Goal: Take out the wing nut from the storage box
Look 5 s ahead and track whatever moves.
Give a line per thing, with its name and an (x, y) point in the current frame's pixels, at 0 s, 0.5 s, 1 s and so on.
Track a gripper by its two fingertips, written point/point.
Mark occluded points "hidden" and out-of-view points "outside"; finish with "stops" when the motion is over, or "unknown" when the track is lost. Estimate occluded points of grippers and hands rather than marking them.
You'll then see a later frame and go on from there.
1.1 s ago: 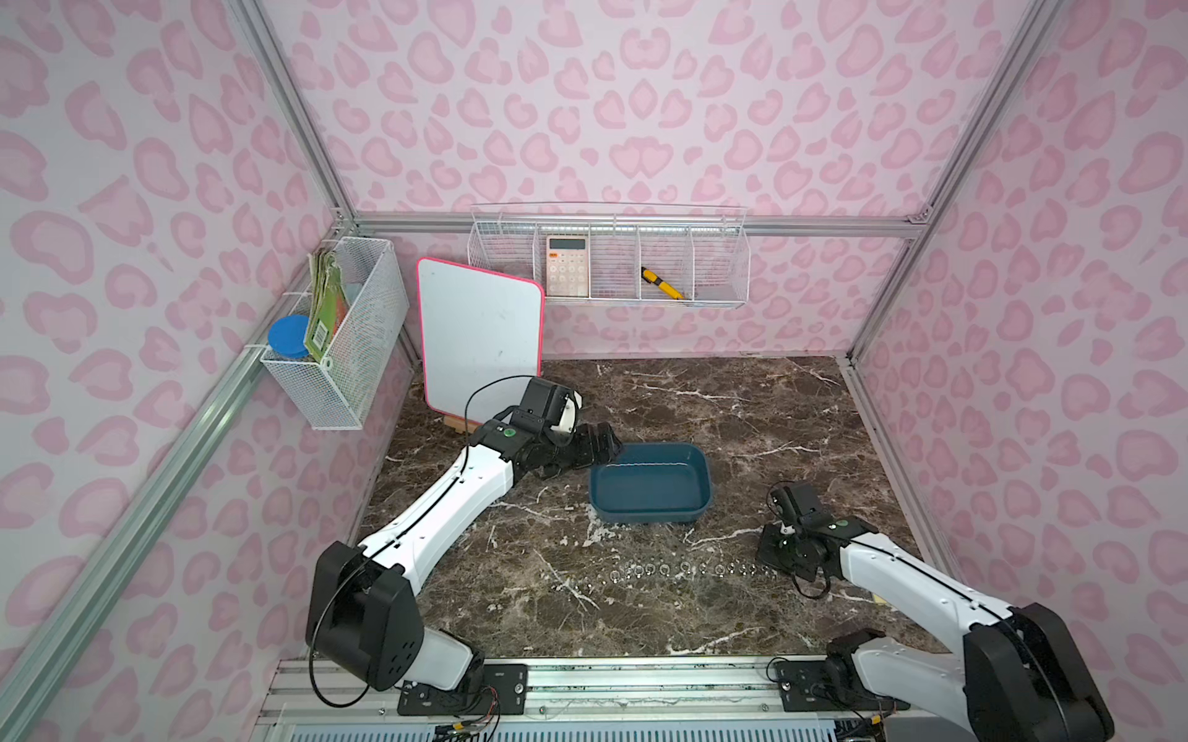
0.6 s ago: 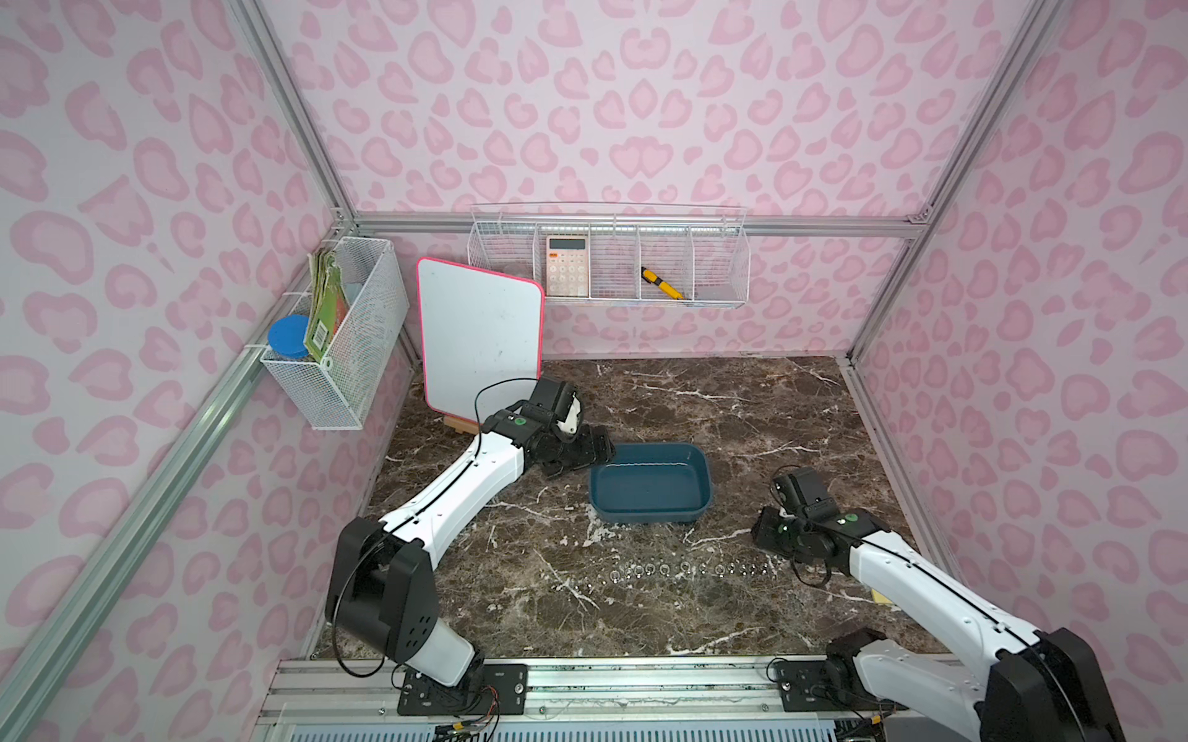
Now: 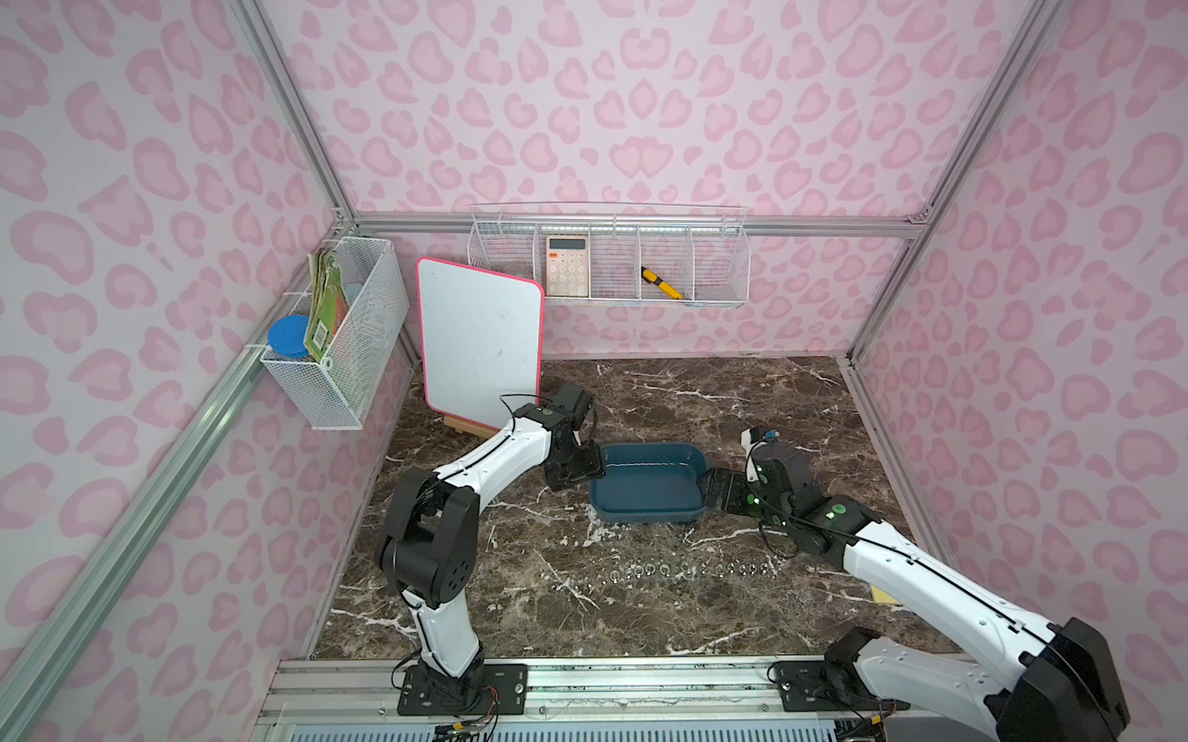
teal storage box: (650, 482) (650, 476) (660, 450) (660, 447) (646, 477) stops
robot's left gripper: (576, 486)/(603, 476) (593, 488)/(597, 487) (604, 477)/(607, 475) (613, 482)/(615, 480) (591, 486)/(594, 485) (586, 483)/(602, 480) (550, 456)/(596, 445) (457, 464)/(504, 442) (424, 489)/(468, 467) (439, 478)/(482, 463) (442, 468)/(485, 455)
robot's right gripper: (698, 480)/(740, 487) (679, 470)/(720, 475) (688, 462)/(729, 467) (695, 462)/(736, 469) (695, 464)/(736, 471) (695, 468)/(737, 474) (729, 467)/(772, 475) (786, 456)/(837, 467) (807, 459)/(858, 470) (797, 456)/(847, 461) (794, 449)/(843, 453)

